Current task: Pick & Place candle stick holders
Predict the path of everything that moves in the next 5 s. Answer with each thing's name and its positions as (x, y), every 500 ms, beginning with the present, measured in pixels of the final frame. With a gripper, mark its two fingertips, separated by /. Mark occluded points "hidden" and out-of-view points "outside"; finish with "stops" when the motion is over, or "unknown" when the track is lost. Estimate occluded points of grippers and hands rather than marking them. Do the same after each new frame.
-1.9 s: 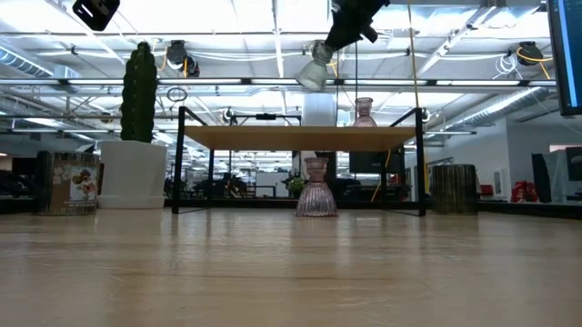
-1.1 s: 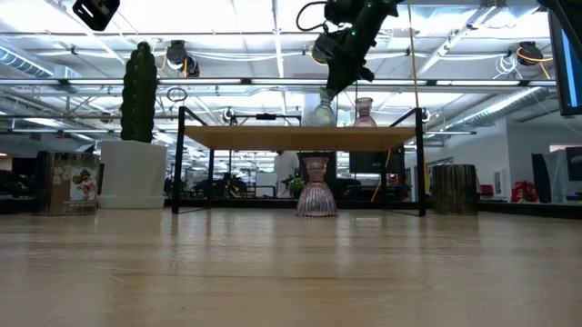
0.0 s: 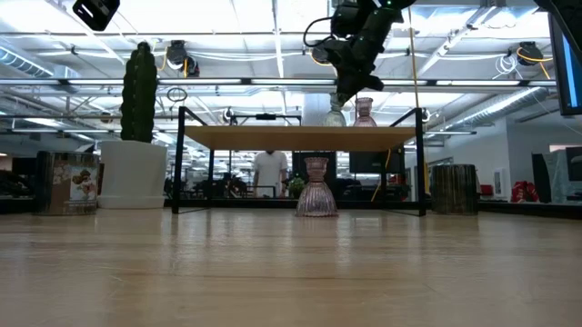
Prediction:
robot's right gripper: (337, 102)/(338, 103) (339, 102)/(340, 104) (339, 102)/(341, 104) (336, 101)/(339, 104) (330, 98)/(334, 102) (329, 78)/(332, 82) (334, 85)/(335, 88) (333, 98)/(334, 99) (334, 100)/(336, 101) (332, 100)/(333, 101) (327, 97)/(328, 98)

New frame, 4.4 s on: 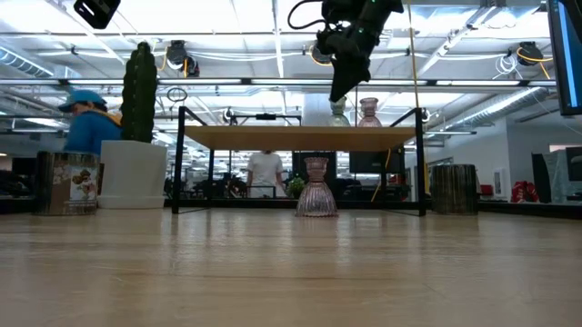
robot's right gripper: (332, 100)/(333, 101) (329, 98)/(330, 99) (315, 72)/(315, 73) (308, 34)/(308, 37) (309, 15)/(308, 18) (330, 60)/(327, 63) (324, 89)/(318, 91) (322, 92)/(315, 94) (321, 122)/(316, 120) (317, 125)/(315, 122) (321, 141)/(319, 138)

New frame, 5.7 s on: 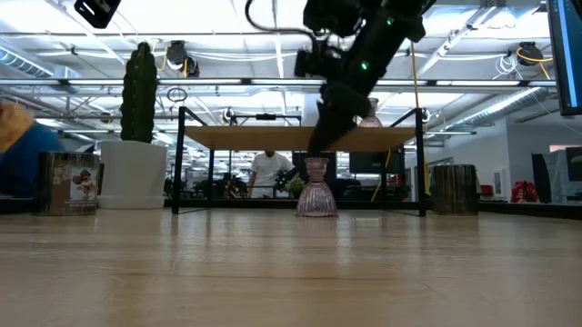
pink glass candlestick holder: (316, 188) (316, 188) (317, 188) (320, 189) (319, 184) (317, 177) (316, 171) (316, 88) (336, 91) (356, 93) (364, 99)
robot's right gripper: (309, 153)/(310, 149) (311, 156)/(314, 150) (312, 165)/(316, 159) (315, 170)/(317, 165) (315, 167)/(316, 166) (315, 165)/(315, 165) (319, 134)/(319, 135) (333, 54)/(333, 55) (365, 56)/(366, 56) (367, 68)/(367, 68) (369, 78)/(369, 78)

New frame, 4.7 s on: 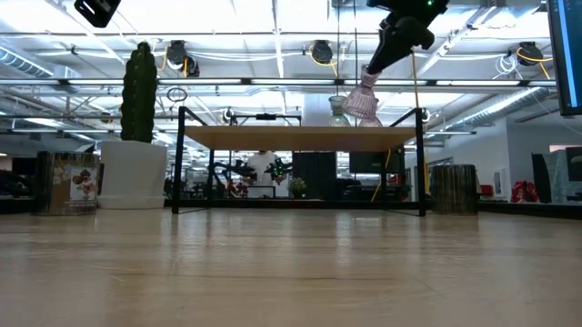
pink glass candlestick holder: (364, 94) (364, 101) (364, 108) stops
robot's right gripper: (368, 72)/(368, 72) (370, 82)/(369, 81) (368, 88)/(367, 87) (369, 89)/(369, 88) (368, 89)/(367, 88) (363, 85)/(361, 82) (352, 50)/(352, 46) (387, 32)/(391, 30) (407, 32)/(413, 33) (421, 10)/(423, 15) (426, 13)/(426, 13)

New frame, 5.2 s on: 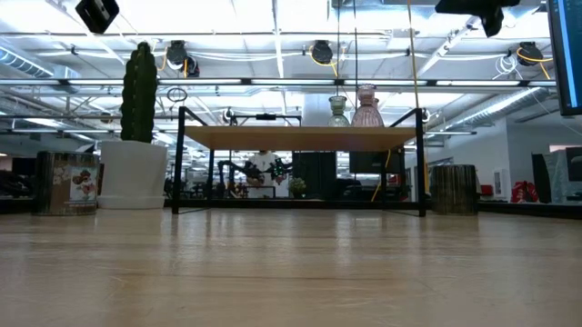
robot's right gripper: (436, 8)/(436, 9) (447, 12)/(447, 13) (452, 9)/(452, 9) (455, 18)/(455, 19) stops

